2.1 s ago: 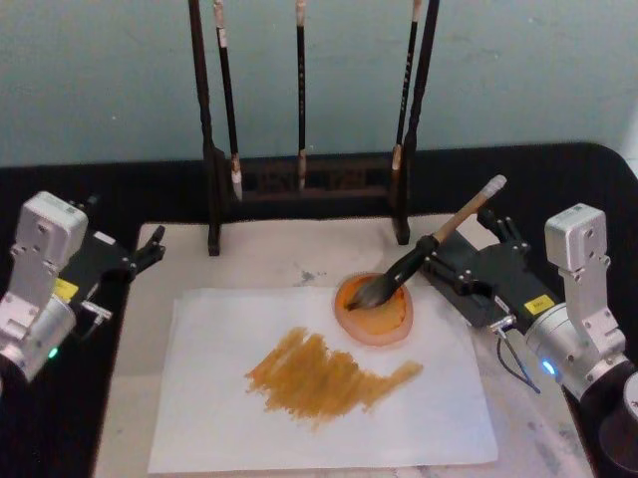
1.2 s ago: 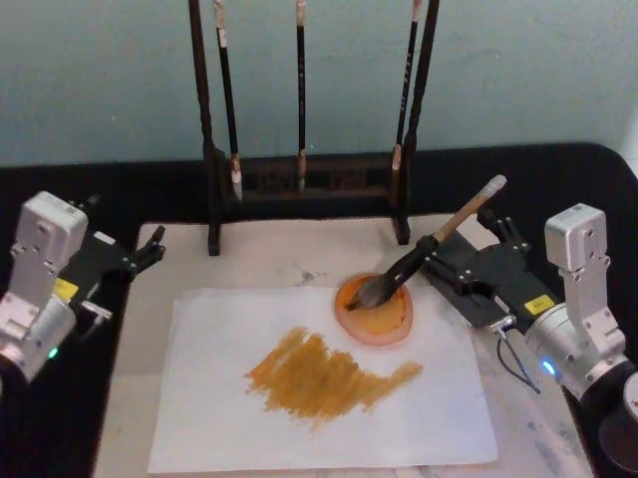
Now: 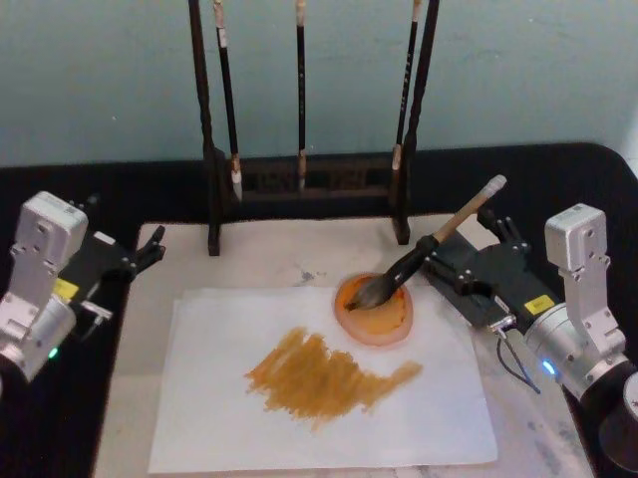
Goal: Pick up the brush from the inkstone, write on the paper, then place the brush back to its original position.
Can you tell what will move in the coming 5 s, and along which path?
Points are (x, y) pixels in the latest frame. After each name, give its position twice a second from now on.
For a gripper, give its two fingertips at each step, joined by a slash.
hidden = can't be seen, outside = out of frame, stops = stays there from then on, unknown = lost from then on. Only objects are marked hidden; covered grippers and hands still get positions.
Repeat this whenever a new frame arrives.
robot's right gripper: (424, 237)/(480, 209) (425, 237)/(481, 208) (456, 231)/(514, 216) (505, 241)/(543, 252) (519, 235)/(550, 254) (485, 198)/(518, 219) (461, 174)/(492, 196) (458, 173)/(489, 197) (457, 176)/(487, 200) (461, 178)/(482, 195) (470, 185)/(477, 190)

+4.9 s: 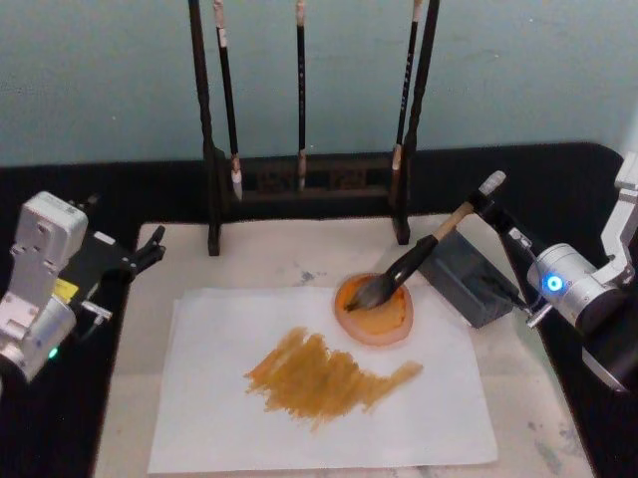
large calligraphy brush with wooden handle: (421, 248) (422, 248) (422, 242) (419, 235) (404, 219) (387, 210) (357, 227) (331, 262) (316, 307) (338, 294) (355, 277)
robot's right gripper: (468, 183)/(477, 191) (470, 185)/(476, 190) (468, 176)/(474, 181) (469, 153)/(474, 158) (458, 128)/(464, 132) (414, 111)/(423, 111) (358, 133)/(368, 128) (326, 180)/(336, 174) (320, 215)/(329, 210) (350, 201)/(359, 198) (365, 186)/(374, 183)

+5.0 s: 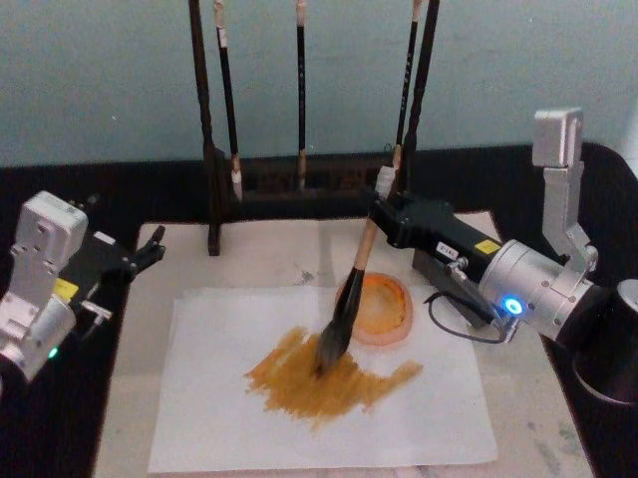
large calligraphy brush with wooden handle: (355, 277) (325, 269) (330, 272) (334, 275) (338, 277) (338, 276) (335, 272) (342, 264) (357, 250) (389, 234) (441, 220)
robot's right gripper: (365, 186)/(374, 183) (332, 178)/(341, 174) (301, 212)/(310, 207) (331, 209)/(340, 205) (352, 190)/(361, 187) (350, 187)/(358, 184) (353, 179)/(362, 177) (367, 169)/(375, 168) (381, 154)/(389, 153) (435, 136)/(442, 138) (500, 150)/(504, 156)

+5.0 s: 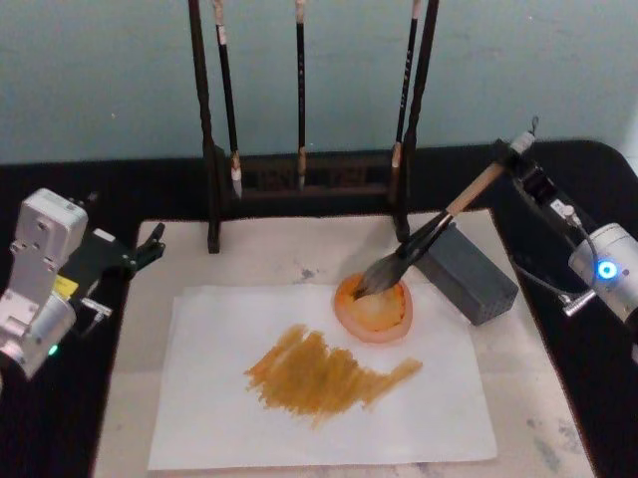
large calligraphy brush with wooden handle: (441, 220) (431, 236) (427, 245) (427, 248) (425, 249) (425, 246) (426, 249) (428, 254) stops
robot's right gripper: (500, 150)/(504, 156) (500, 180)/(501, 187) (498, 196)/(499, 204) (495, 195)/(497, 202) (492, 191)/(495, 198) (492, 187)/(494, 194) (495, 191)/(498, 198) (493, 199)/(496, 206) (494, 199)/(497, 206) (489, 189)/(498, 211) (487, 183)/(502, 219)

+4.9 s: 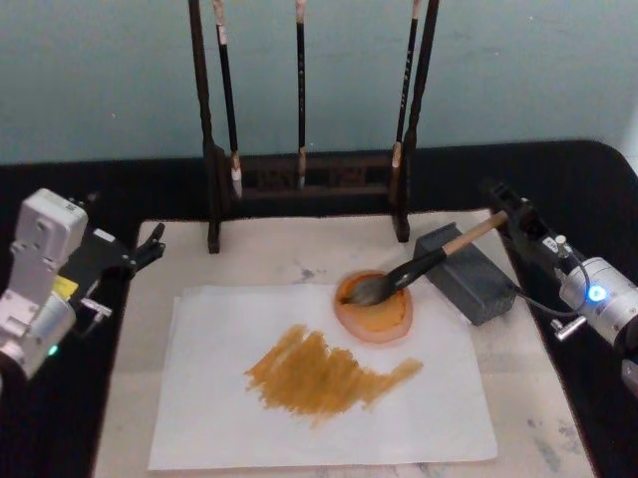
robot's right gripper: (487, 184)/(501, 218) (486, 190)/(505, 226) (504, 199)/(549, 220) (441, 226)/(503, 209) (416, 269)/(474, 243) stops

